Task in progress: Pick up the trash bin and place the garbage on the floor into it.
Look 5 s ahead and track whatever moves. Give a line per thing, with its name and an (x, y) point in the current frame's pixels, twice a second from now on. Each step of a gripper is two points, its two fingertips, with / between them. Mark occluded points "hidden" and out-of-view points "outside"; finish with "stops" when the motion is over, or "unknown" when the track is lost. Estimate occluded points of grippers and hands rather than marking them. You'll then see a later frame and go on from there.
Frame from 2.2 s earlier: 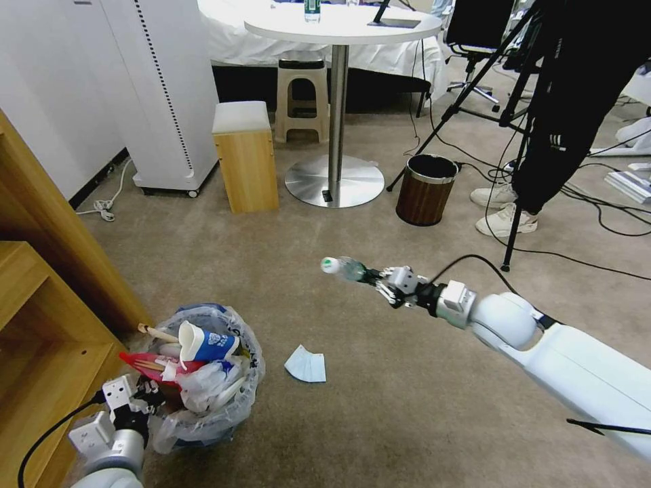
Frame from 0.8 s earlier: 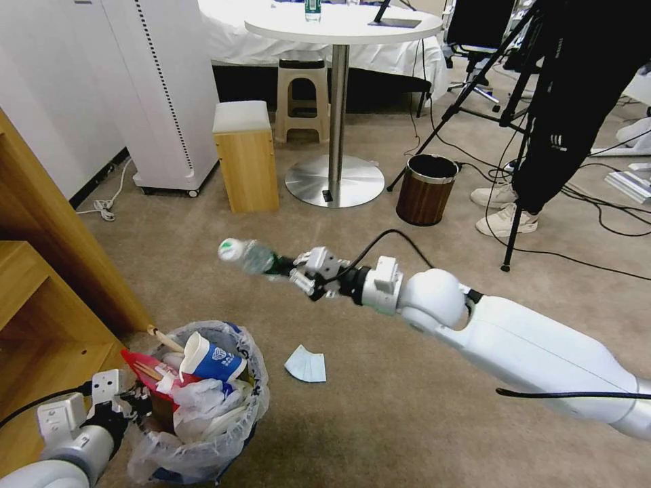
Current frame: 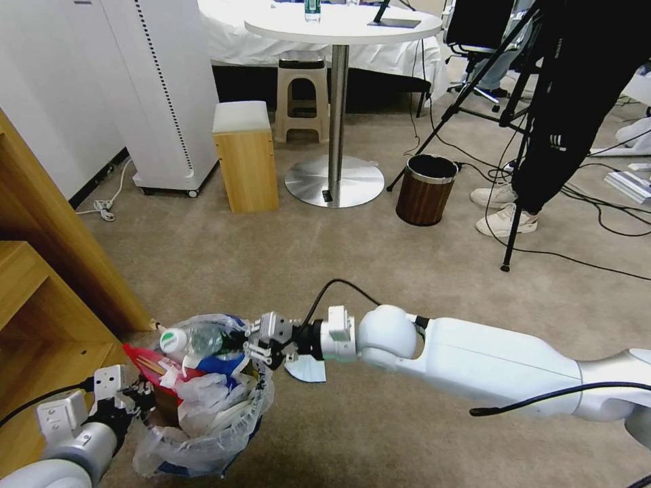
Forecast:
clear plastic bottle with green label: (201, 341) (207, 359) (216, 356) (197, 373) (186, 379) (179, 378) (180, 376) (181, 371) (183, 401) (183, 419) (186, 419)
robot's right gripper: (219, 340)/(219, 341) (229, 363)/(229, 364) (237, 347)/(231, 369) (237, 320)/(222, 370) (247, 311)/(230, 362) (261, 299)/(240, 347) (322, 279)/(297, 315) (368, 314)/(345, 345) (374, 324)/(353, 352) (374, 318)/(353, 344) (357, 323)/(337, 349)

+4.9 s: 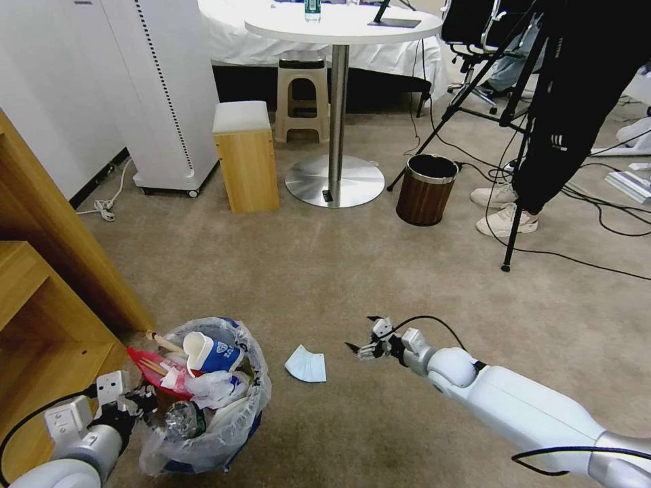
blue trash bin with plastic liner: (204, 396) (207, 395) (210, 393) (212, 391) (212, 390) (213, 389) (216, 387) (219, 385) (222, 383) stops
clear plastic bottle with green label: (185, 419) (188, 419) (190, 417) (191, 415) (192, 414) (193, 412) (195, 411) (199, 410) stops
robot's left gripper: (157, 380)/(157, 380) (160, 380)/(160, 379) (163, 379)/(163, 379) (164, 376)/(164, 376) (164, 376)/(164, 376) (166, 373)/(167, 373) (169, 371)/(169, 371) (172, 369)/(173, 369) (175, 367)/(175, 367) stops
robot's right gripper: (366, 319)/(345, 345) (353, 329)/(334, 355) (349, 328)/(330, 353) (338, 334)/(319, 359) (334, 332)/(314, 355) (329, 337)/(310, 360) (329, 340)/(310, 363) (324, 342)/(306, 365) (318, 346)/(307, 361) (314, 348)/(308, 356) (311, 351)/(307, 356)

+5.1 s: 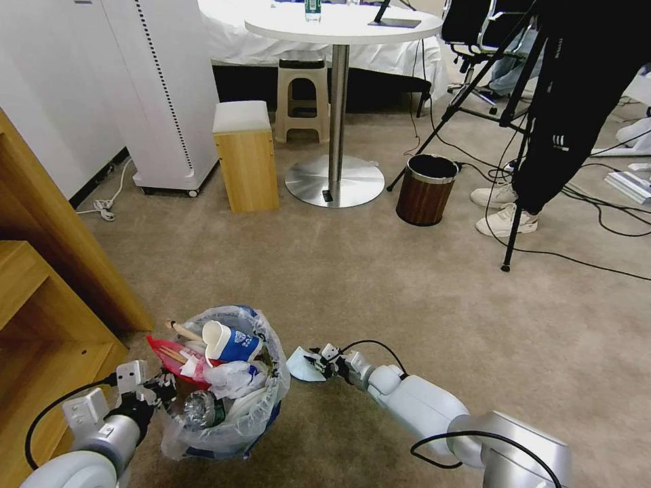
light blue face mask: (306, 365) (307, 367) (307, 366) (307, 365) (306, 363) (307, 365) (301, 351) (278, 334) (256, 317) (242, 318) (240, 342)
robot's right gripper: (311, 350)/(306, 357) (320, 345)/(305, 366) (312, 344)/(294, 370) (312, 349)/(299, 368) (305, 352)/(296, 365) (303, 359)/(302, 360) (299, 346)/(299, 346) (315, 313)/(315, 313) (276, 287)/(276, 287) (233, 315)/(232, 315) (230, 333)/(229, 333)

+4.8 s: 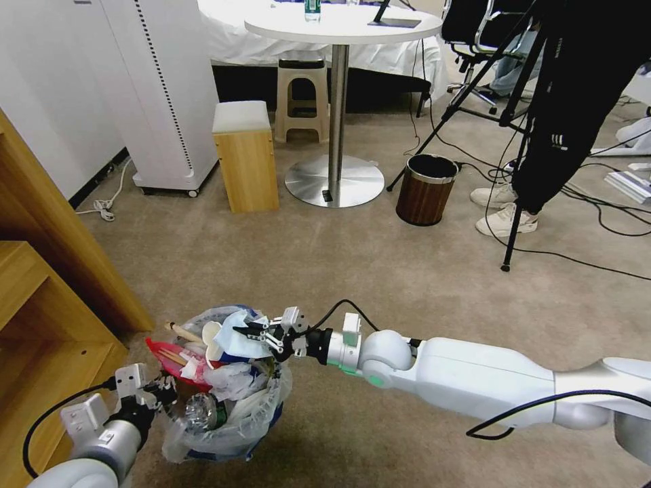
blue trash bin with plastic liner: (225, 384) (225, 387) (226, 390) (224, 390) (221, 390) (218, 390) (212, 380) (209, 370) (209, 374) (209, 397) (206, 405)
clear plastic bottle with green label: (204, 411) (205, 417) (206, 420) (205, 420) (203, 419) (200, 418) (194, 410) (190, 404) (189, 407) (190, 423) (188, 427)
light blue face mask: (243, 335) (226, 357) (224, 368) (228, 367) (232, 364) (236, 361) (230, 352) (227, 344) (228, 347) (229, 365) (224, 367)
robot's left gripper: (177, 369)/(177, 369) (181, 368)/(181, 368) (180, 367)/(180, 367) (171, 372)/(172, 372) (173, 376)/(173, 376) (170, 373)/(170, 373) (162, 364)/(162, 364) (155, 356)/(155, 356) (156, 349)/(156, 349) (159, 378)/(159, 378) (157, 398)/(158, 398)
robot's right gripper: (237, 328)/(236, 328) (215, 353)/(215, 354) (222, 361)/(220, 366) (236, 337)/(220, 365) (242, 323)/(216, 363) (259, 261)/(226, 290) (360, 203)/(323, 209) (453, 215)/(413, 212) (495, 235)/(452, 227) (504, 245)/(461, 235) (487, 246)/(445, 236)

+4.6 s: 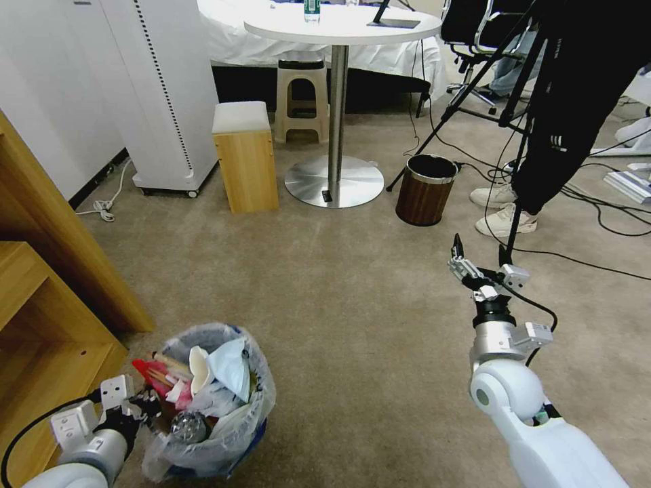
blue trash bin with plastic liner: (209, 402) (205, 406) (202, 410) stops
light blue face mask: (230, 368) (223, 367) stops
robot's left gripper: (159, 383)/(159, 383) (157, 399)/(158, 399) (147, 403)/(164, 396) (127, 392)/(170, 375) (113, 386)/(163, 368) (93, 346)/(147, 328) (89, 324)/(145, 307) (98, 327)/(155, 312) (95, 336)/(156, 323) (88, 343)/(150, 328) (98, 350)/(158, 335)
robot's right gripper: (501, 246)/(458, 236) (486, 246)/(444, 236) (480, 251)/(439, 241) (471, 256)/(430, 246) (465, 255)/(425, 246) (473, 246)/(432, 236) (488, 254)/(447, 242) (490, 283)/(448, 273) (483, 311)/(442, 302) (468, 300)/(427, 296) (449, 304)/(410, 310)

